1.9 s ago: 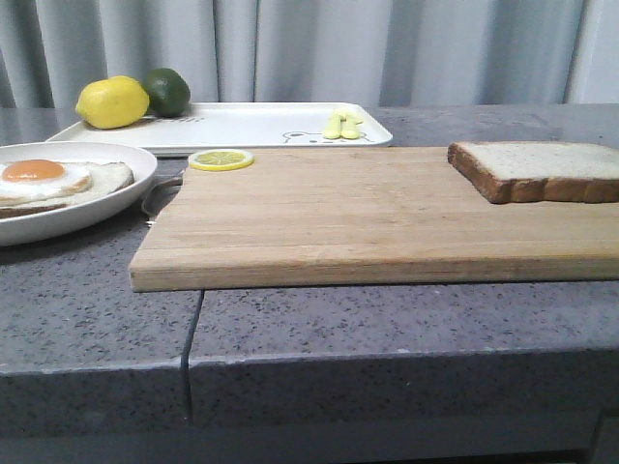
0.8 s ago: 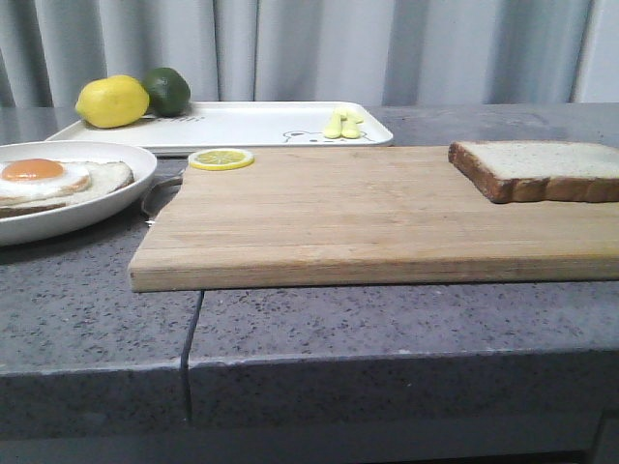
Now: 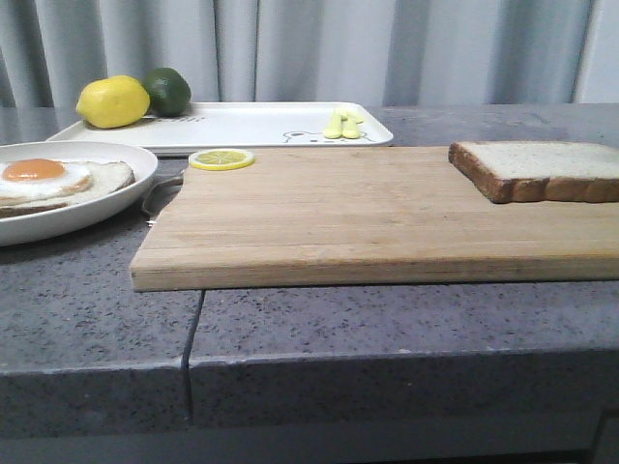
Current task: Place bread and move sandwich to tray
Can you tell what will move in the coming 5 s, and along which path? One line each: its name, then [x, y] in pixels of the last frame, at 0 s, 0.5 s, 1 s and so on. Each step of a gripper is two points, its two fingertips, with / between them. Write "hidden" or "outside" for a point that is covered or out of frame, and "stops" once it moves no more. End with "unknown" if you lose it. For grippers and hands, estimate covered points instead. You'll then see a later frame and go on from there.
white bread slice: [546, 171] [546, 171] [546, 171] [546, 171] [546, 171] [546, 171] [546, 171] [548, 172] [544, 171] [537, 138] [537, 60]
right gripper: outside outside outside outside outside [615, 42]/[615, 143] [605, 64]/[608, 160] [604, 63]/[613, 163] [603, 61]/[617, 170] [605, 59]/[617, 176] outside

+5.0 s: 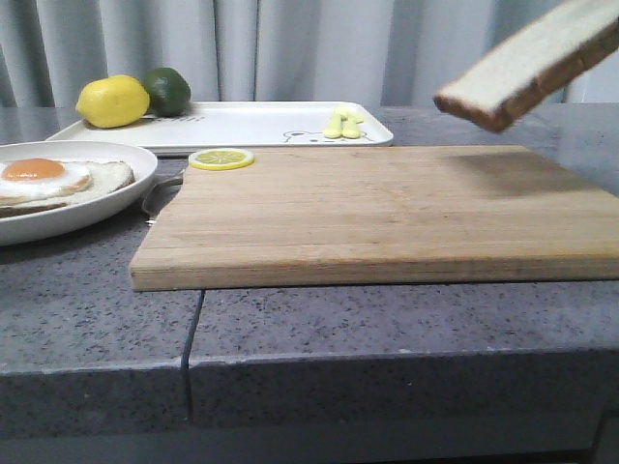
white bread slice: [537, 60] hidden hidden [96, 83] [66, 114] [53, 126] [47, 137] [47, 161] stops
right gripper: outside outside outside [174, 20]/[184, 42] [144, 54]/[155, 77] [130, 79]/[143, 102] [121, 99]/[135, 119] [112, 100]/[137, 130] [100, 35]/[136, 70] outside outside

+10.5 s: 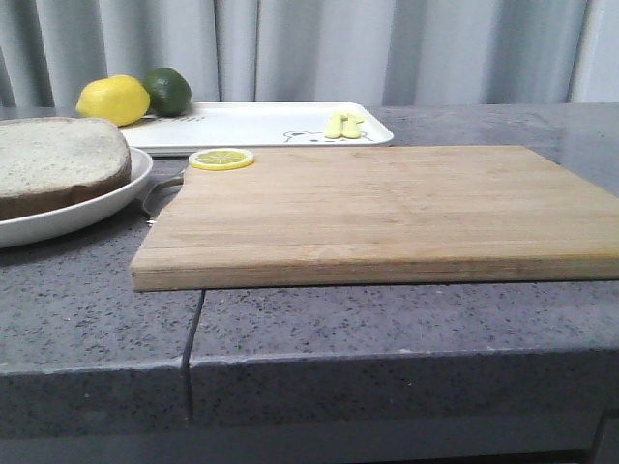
white bread slice: [42, 167] [29, 162] [61, 75] [111, 29] [168, 10] [218, 35] [235, 64] [244, 83] [245, 90] [247, 96] [246, 102]
round white plate: [29, 193] [15, 190] [44, 107] [96, 56] [155, 35] [204, 60] [221, 87] [231, 105] [231, 111] [232, 115] [230, 121]
left gripper: outside outside outside outside [69, 40]/[60, 60] [129, 63]/[122, 80] [150, 88]/[144, 103] [162, 105]/[155, 118] [163, 110]/[156, 121] [165, 114]/[157, 126] [162, 121]/[156, 133]

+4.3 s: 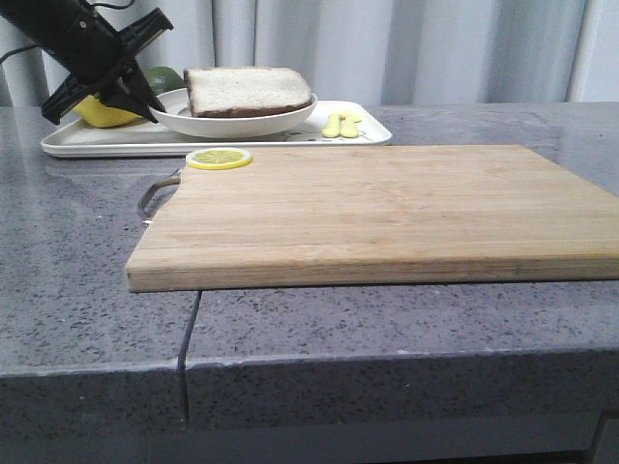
left gripper: [165, 111]/[158, 123] [163, 118]/[156, 130] [162, 108]/[149, 122] [160, 87]/[137, 103] [160, 74]/[130, 92] outside outside outside outside outside outside

